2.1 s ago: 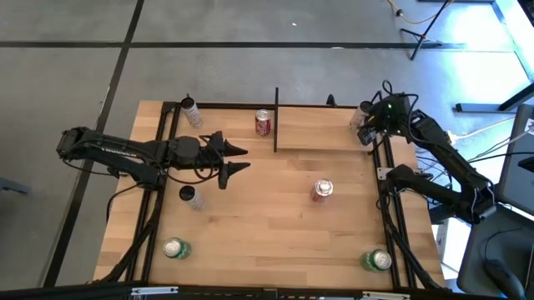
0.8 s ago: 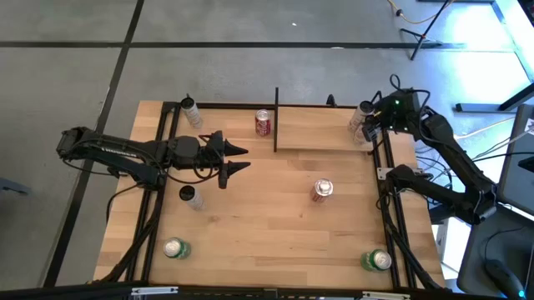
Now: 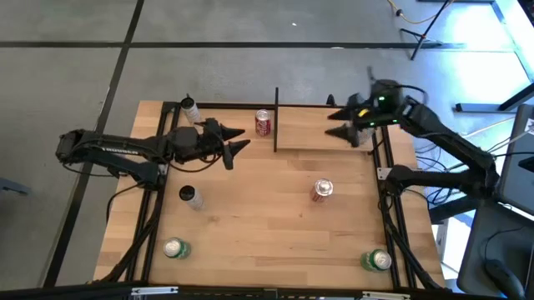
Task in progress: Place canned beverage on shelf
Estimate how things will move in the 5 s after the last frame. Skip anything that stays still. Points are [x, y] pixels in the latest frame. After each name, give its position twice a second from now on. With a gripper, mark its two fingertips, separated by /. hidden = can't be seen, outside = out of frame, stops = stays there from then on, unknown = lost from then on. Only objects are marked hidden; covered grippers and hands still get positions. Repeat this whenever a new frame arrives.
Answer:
red cola can: [263, 122] [263, 122] [263, 122] [263, 122] [263, 122] [264, 124] [264, 125] [264, 136] [264, 155] [276, 168] [281, 172]
robot's left gripper: [246, 131]/[250, 140] [245, 134]/[250, 144] [248, 115]/[254, 126] [264, 104]/[268, 114] [263, 110]/[266, 120] [263, 114]/[266, 125] [262, 116]/[264, 124] [257, 122]/[260, 130] [265, 143]/[266, 152] [280, 155]/[280, 165] [283, 161]/[283, 171]
robot's right gripper: [325, 133]/[327, 120] [324, 178]/[325, 163] [306, 157]/[311, 142] [310, 154]/[316, 138] [313, 156]/[318, 140] [313, 156]/[318, 140] [312, 156]/[318, 141] [312, 155]/[318, 140] [311, 155]/[317, 140] [305, 157]/[311, 142] [298, 166]/[302, 150]

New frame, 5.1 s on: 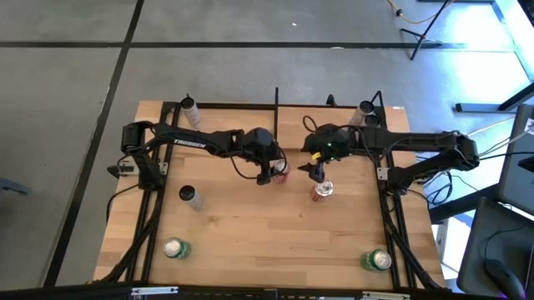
red cola can: [281, 172] [281, 172] [281, 173] [281, 174] [280, 174] [284, 168] [309, 140] [318, 133] [328, 126] [336, 120] [337, 120]
robot's left gripper: [283, 160]/[283, 171] [283, 161]/[283, 172] [284, 161]/[284, 176] [267, 145]/[268, 163] [250, 152]/[252, 168] [250, 152]/[252, 168] [250, 151]/[252, 168] [249, 146]/[252, 163] [248, 143]/[253, 159] stops
robot's right gripper: [298, 168]/[302, 152] [298, 168]/[302, 152] [298, 168]/[302, 152] [284, 173]/[287, 157] [278, 178]/[280, 162] [281, 176]/[283, 164] [308, 142]/[311, 130] [329, 118]/[334, 107] [331, 118]/[334, 109] [334, 118]/[337, 109] [334, 120]/[340, 106]

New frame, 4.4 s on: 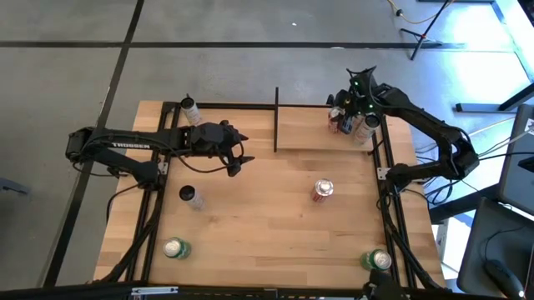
robot's left gripper: [249, 140]/[254, 157] [249, 140]/[254, 157] [249, 140]/[254, 157] [250, 143]/[255, 159] [255, 152]/[259, 168] [292, 164]/[297, 180] [324, 171]/[330, 187] [324, 178]/[331, 194] [323, 176]/[330, 192] [322, 177]/[328, 195] [322, 178]/[330, 198]
robot's right gripper: [333, 118]/[337, 109] [334, 120]/[340, 107] [333, 107]/[340, 94] [317, 130]/[320, 116] [319, 179]/[320, 165] [344, 184]/[344, 168] [354, 191]/[351, 174] stops

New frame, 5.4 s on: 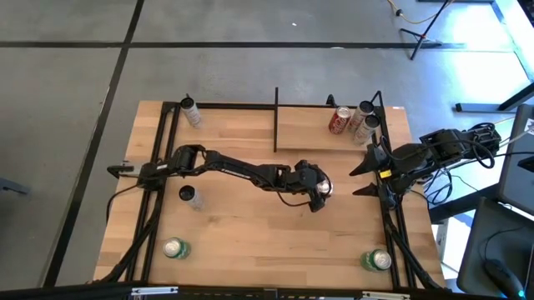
red cola can: [321, 190] [321, 189] [295, 176] [274, 164] [259, 157] [258, 148] [255, 146] [252, 142] [251, 141] [254, 145] [272, 154]
robot's left gripper: [322, 177]/[330, 194] [323, 179]/[330, 190] [297, 162]/[307, 176] [266, 150]/[275, 163] [254, 141]/[253, 152] [250, 132]/[246, 142] [247, 130]/[242, 139] [244, 126]/[238, 137] [241, 123]/[234, 133] [244, 122]/[236, 136] [247, 139]/[249, 156]
robot's right gripper: [353, 193]/[350, 176] [351, 193]/[348, 176] [356, 178]/[355, 161] [342, 165]/[343, 149] [289, 178]/[292, 159] [261, 169]/[269, 145] [257, 162]/[264, 136] [258, 160]/[265, 134] [258, 153]/[264, 133] [258, 152]/[263, 134] [283, 160]/[288, 143]

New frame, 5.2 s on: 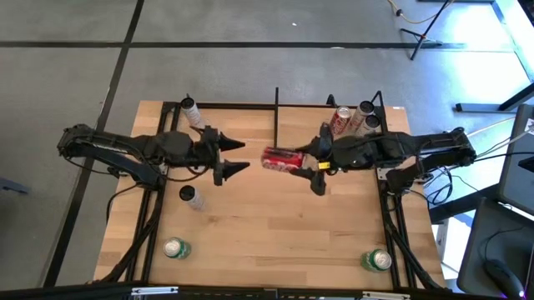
red cola can: [283, 160] [315, 191] hidden hidden [319, 204] [319, 204] [319, 204] [319, 204] [321, 199] [327, 181] [333, 160]
robot's left gripper: [245, 146]/[249, 163] [240, 157]/[245, 173] [240, 156]/[246, 173] stops
robot's right gripper: [292, 169]/[296, 153] [322, 196]/[326, 181] [324, 208]/[326, 193] [319, 212]/[320, 195] [320, 209]/[322, 187] [334, 207]/[341, 186] [325, 213]/[333, 193] [313, 210]/[323, 191] [313, 204]/[320, 192] [329, 162]/[340, 153] [330, 137]/[341, 129]

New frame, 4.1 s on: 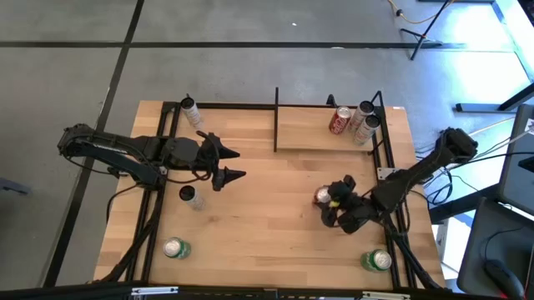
red cola can: [322, 197] [328, 177] [334, 156] [340, 135] stops
slim silver can with black top: [192, 197] [192, 197] [192, 197] [192, 197] [192, 197] [192, 197] [192, 197] [192, 197] [192, 197] [195, 198] [212, 198]
robot's left gripper: [241, 156]/[246, 172] [241, 155]/[246, 172] [240, 152]/[246, 169] [240, 152]/[246, 169] [240, 152]/[246, 169] [240, 153]/[246, 169] [240, 154]/[246, 171] [224, 165]/[229, 184] [179, 179]/[193, 192] [180, 187]/[195, 201] [183, 191]/[197, 205]
robot's right gripper: [315, 200]/[322, 188] [332, 154]/[343, 146] [332, 136]/[343, 129] [332, 133]/[344, 126] [330, 133]/[346, 124] [333, 128]/[349, 119] [325, 127]/[337, 116] [297, 175]/[302, 159] [290, 191]/[295, 175] stops

